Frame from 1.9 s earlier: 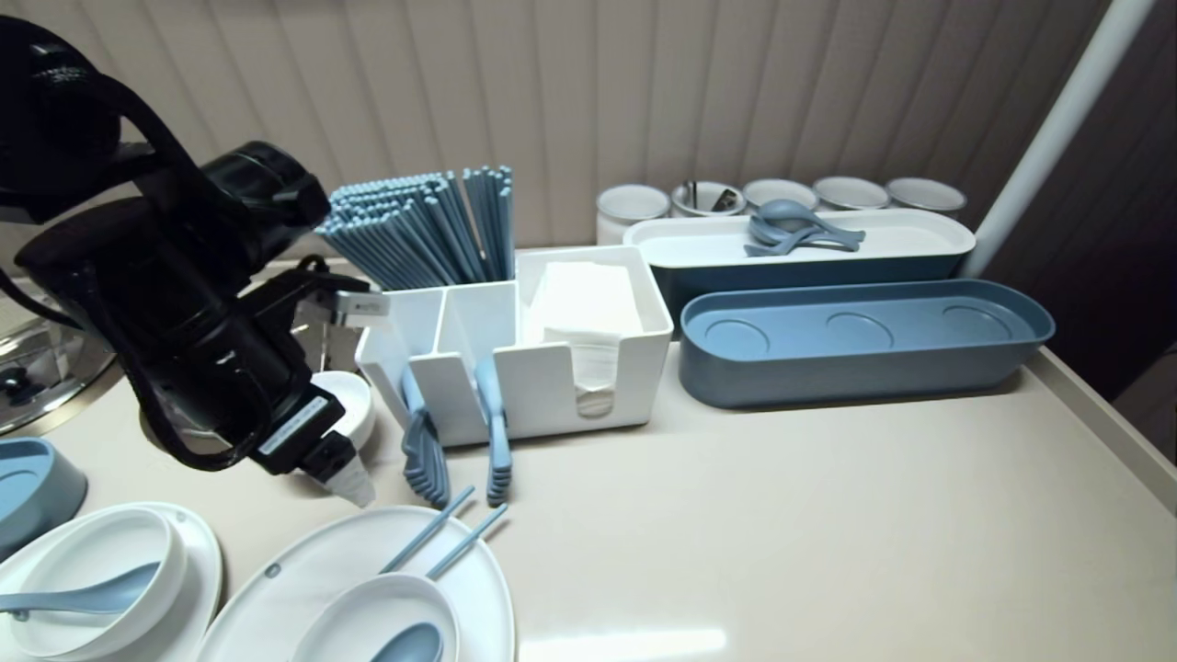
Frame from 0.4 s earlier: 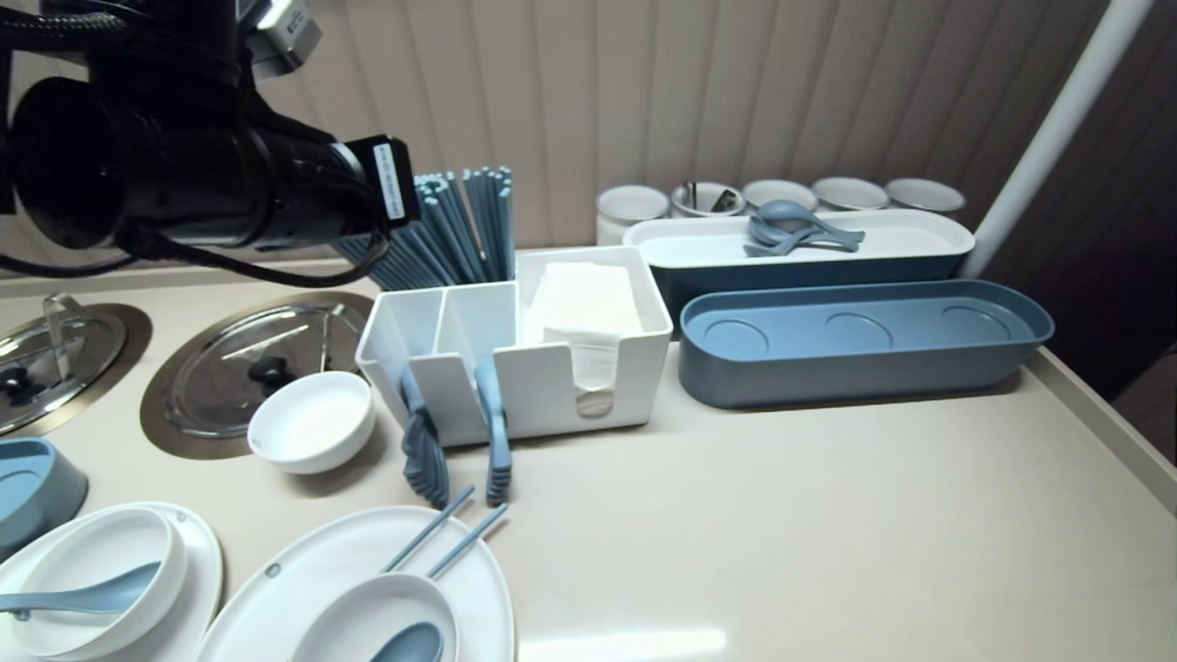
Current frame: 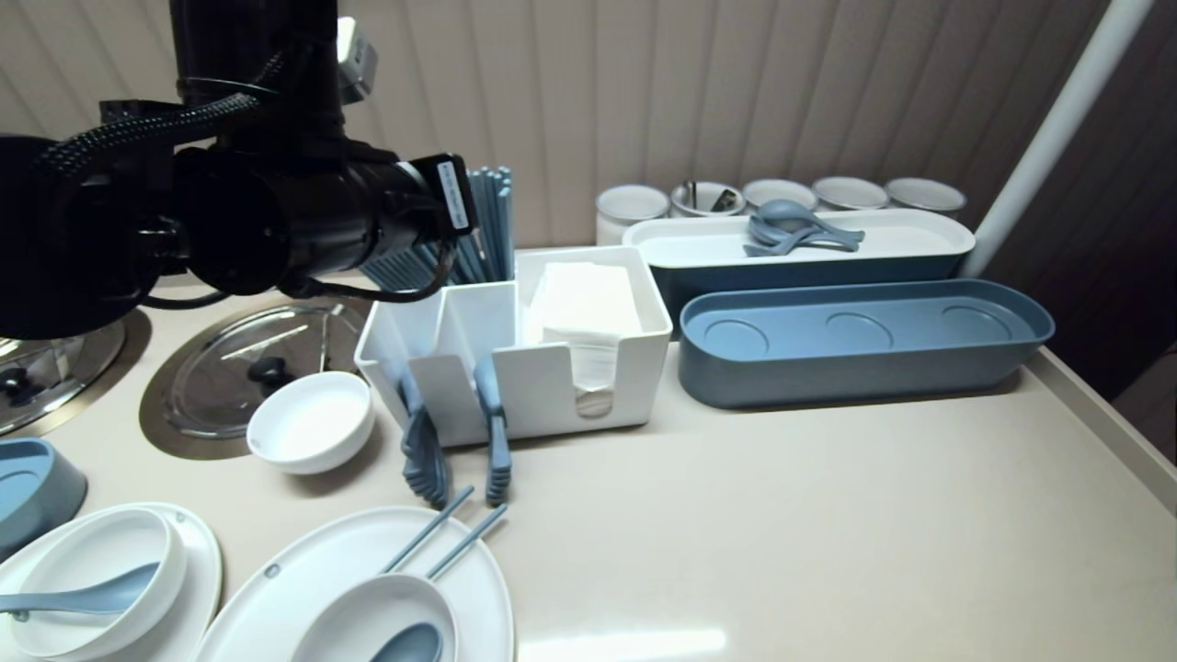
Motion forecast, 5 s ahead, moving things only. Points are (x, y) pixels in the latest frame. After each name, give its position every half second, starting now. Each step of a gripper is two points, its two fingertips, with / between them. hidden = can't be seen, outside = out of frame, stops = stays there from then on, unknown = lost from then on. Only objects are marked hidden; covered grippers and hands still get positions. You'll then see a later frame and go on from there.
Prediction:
blue chopstick: (471, 263) (471, 263) (471, 263) (471, 263) (471, 263) (471, 263) (471, 263) (464, 256) (423, 222) (361, 157) (277, 134)
robot's left gripper: (460, 182)/(464, 182) (464, 190)/(467, 189) (440, 200)/(478, 195) (425, 200)/(505, 183) (418, 202)/(513, 180) (423, 204)/(505, 185) (458, 198)/(464, 197) (449, 181)/(455, 179) (382, 109)/(390, 107) (295, 25)/(304, 22) outside

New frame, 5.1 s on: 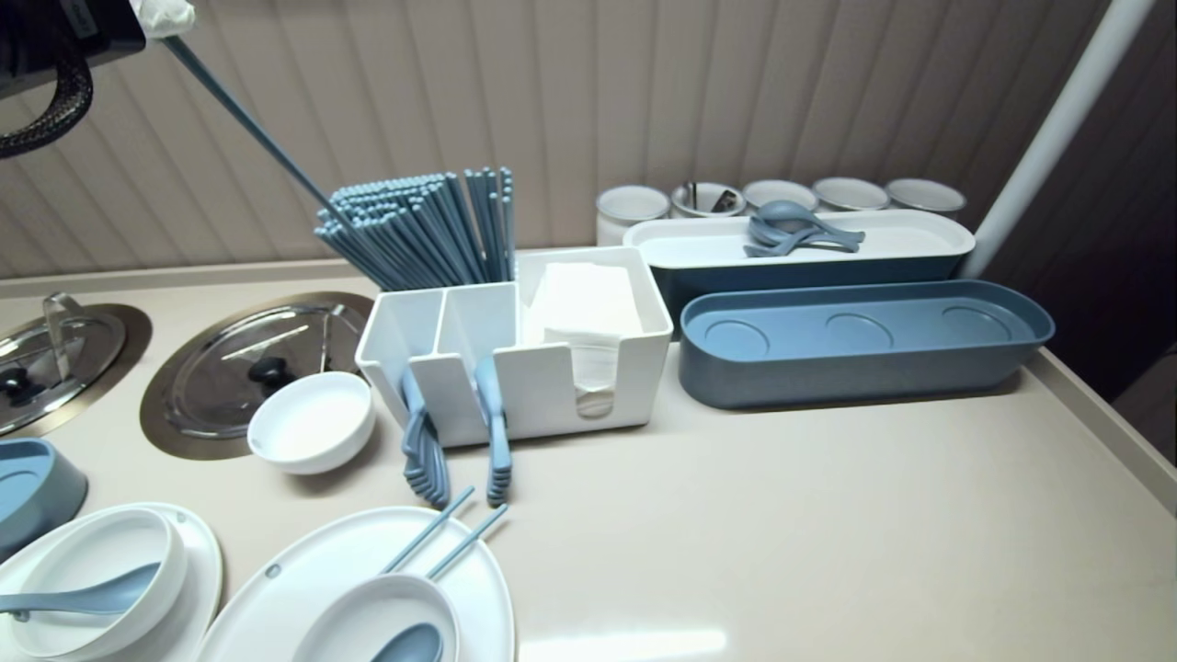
blue chopstick: (254, 129) (292, 212) (309, 244) (313, 251) (312, 250) (311, 251) (310, 253) (304, 258) (275, 293) (233, 408) (262, 508)
blue soup spoon: (79, 594) (79, 594) (83, 583) (93, 552) (116, 521) (212, 528) (316, 531) (423, 530) (496, 530) stops
small white bowl: (97, 585) (97, 585) (105, 572) (123, 540) (154, 507) (246, 513) (347, 516) (455, 515) (529, 517) stops
robot's left gripper: outside (245, 88)/(254, 87) (270, 123)/(279, 122) (274, 126)/(283, 125) (274, 126)/(283, 126) (274, 130)/(283, 130) (274, 132)/(284, 132) (275, 133)/(284, 133) (254, 165)/(263, 167) (215, 264)/(224, 267) (283, 351)/(290, 354)

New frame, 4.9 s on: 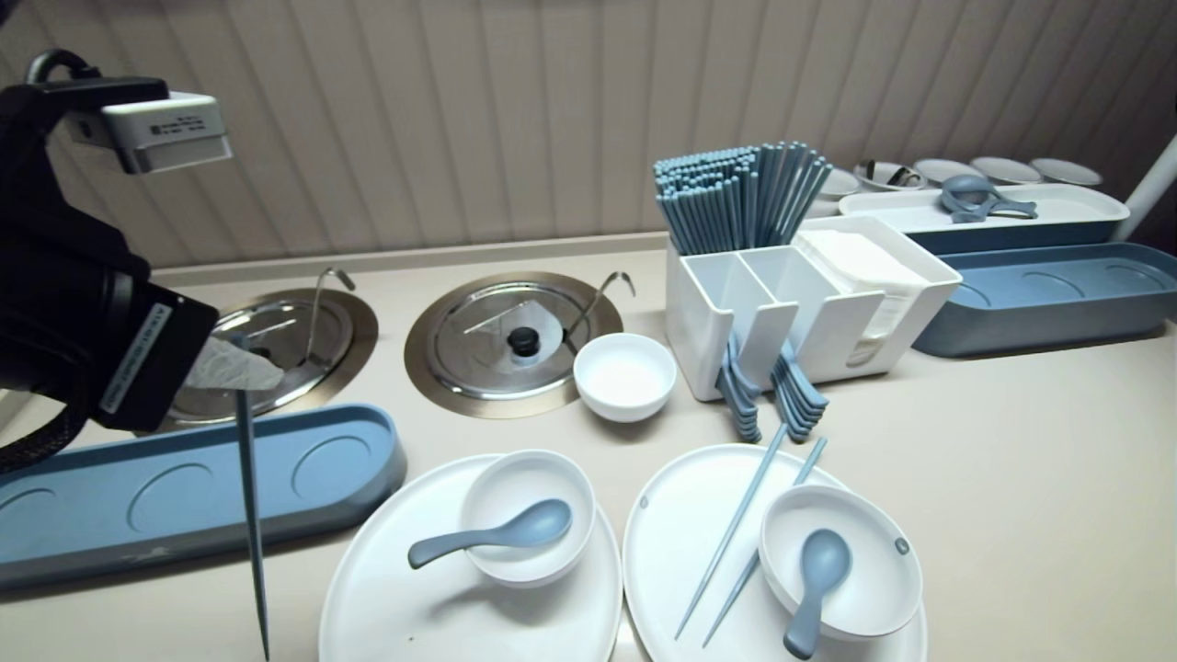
blue chopstick: (252, 504) (322, 518) (369, 520) (391, 529) (412, 537) (419, 547) (429, 557) (447, 561) stops
robot's left gripper: (268, 345)/(276, 348) (362, 390)/(368, 393) (423, 380)/(429, 382) (448, 385)/(454, 386) (464, 408)/(470, 410) (473, 420)/(478, 422) (482, 437)/(487, 438) (462, 429)/(511, 445) (431, 391)/(513, 411) (416, 376)/(512, 395) (449, 375)/(466, 378)

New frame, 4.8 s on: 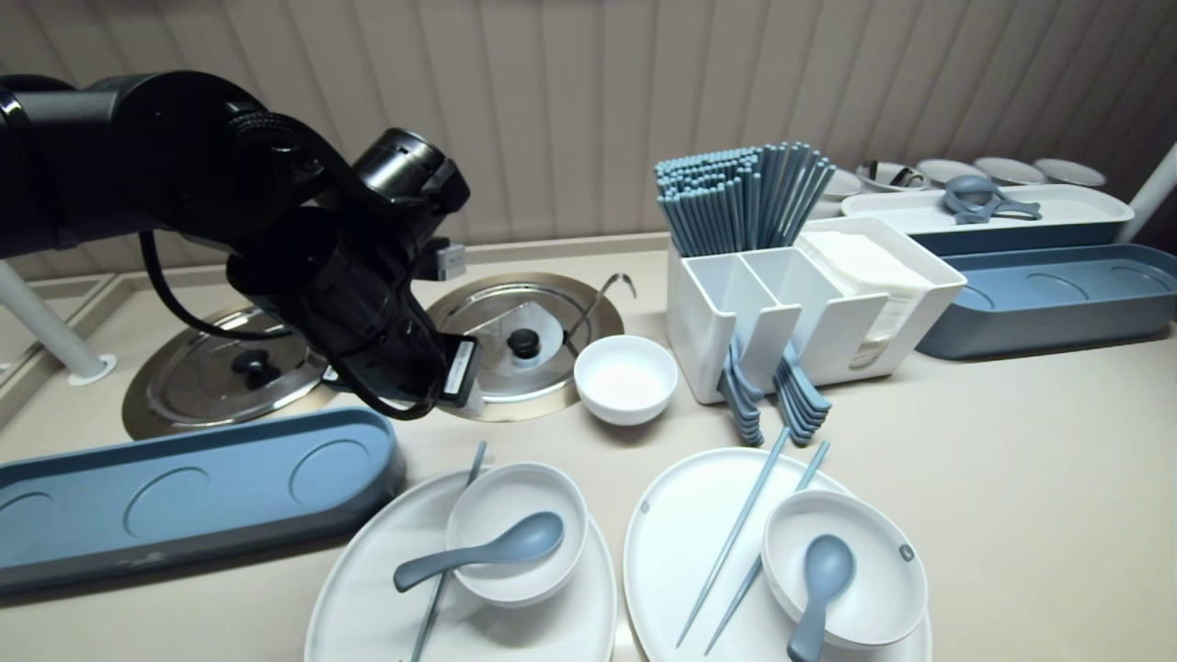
robot's left gripper: (430, 375)/(489, 387) (454, 376)/(458, 376) (453, 376)/(456, 377) (451, 375)/(455, 376) (405, 399)/(409, 400) (326, 500)/(328, 504) (377, 505)/(379, 509) (373, 522)/(382, 546) (370, 501)/(403, 592) (418, 488)/(463, 595) (422, 501)/(461, 598)

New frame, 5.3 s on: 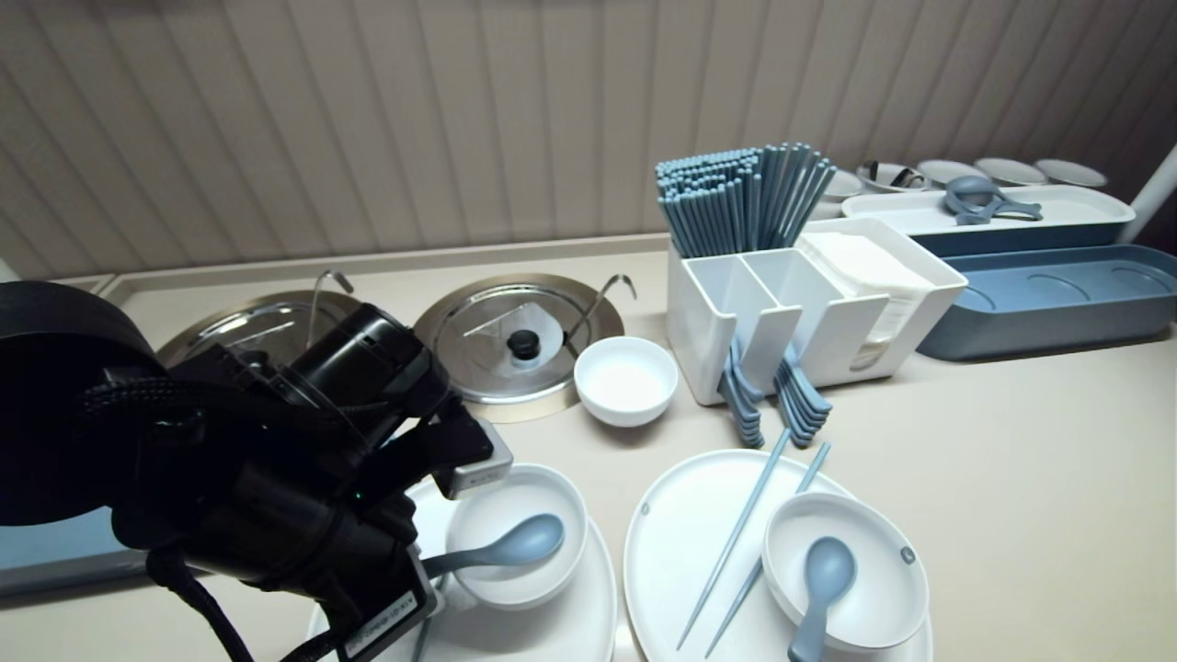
blue soup spoon: (486, 550) (484, 544) (473, 491) (336, 411) (276, 418) (280, 464) (288, 481) (290, 487) stops
robot's left gripper: (430, 534)/(447, 576) (428, 541)/(436, 563) (418, 493)/(429, 514) (281, 402)/(300, 418) (171, 435)/(191, 450) (229, 466)/(245, 481) (233, 477)/(249, 492) (223, 463)/(264, 501) (215, 427)/(292, 488) (232, 377)/(331, 430) (277, 392)/(313, 412)

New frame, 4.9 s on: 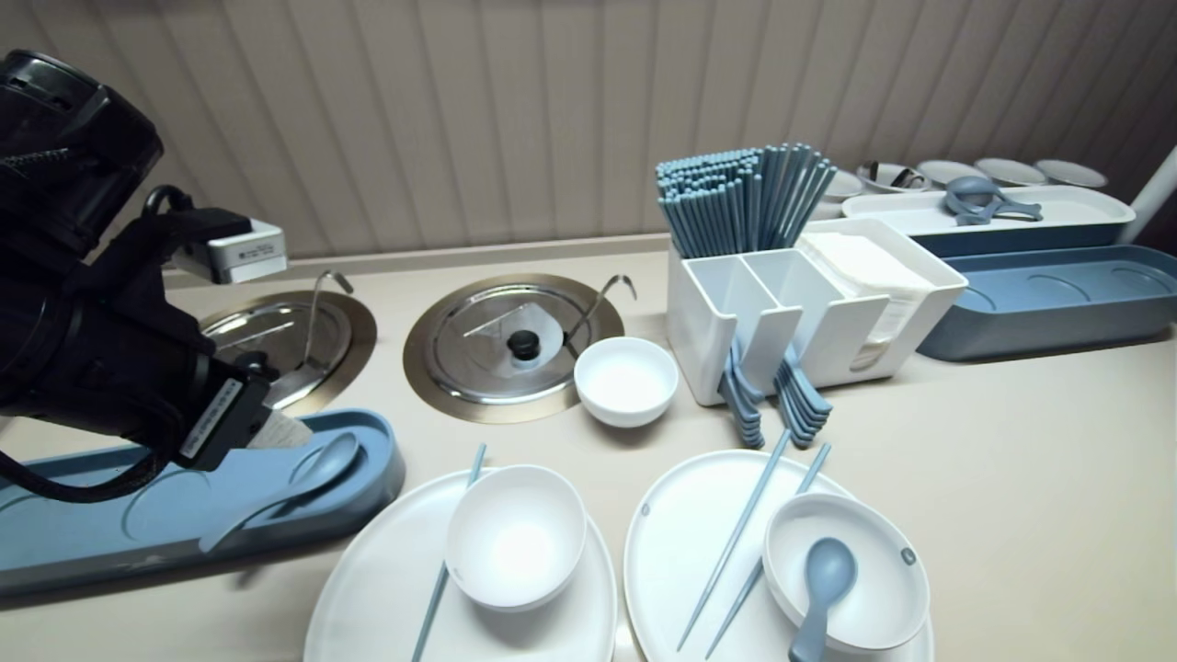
small white bowl: (515, 537) (515, 537) (515, 537) (515, 537) (515, 537) (515, 537) (519, 538) (538, 541) (527, 501) (523, 396) (524, 359)
robot's left gripper: (253, 383)/(313, 415) (378, 391)/(382, 392) (434, 441)/(438, 442) (410, 453)/(476, 466) (409, 469)/(506, 491) (424, 477)/(527, 502) (443, 490)/(516, 508) (488, 510)/(492, 511) (478, 472)/(483, 473) (485, 371)/(489, 370) (494, 347)/(498, 346)

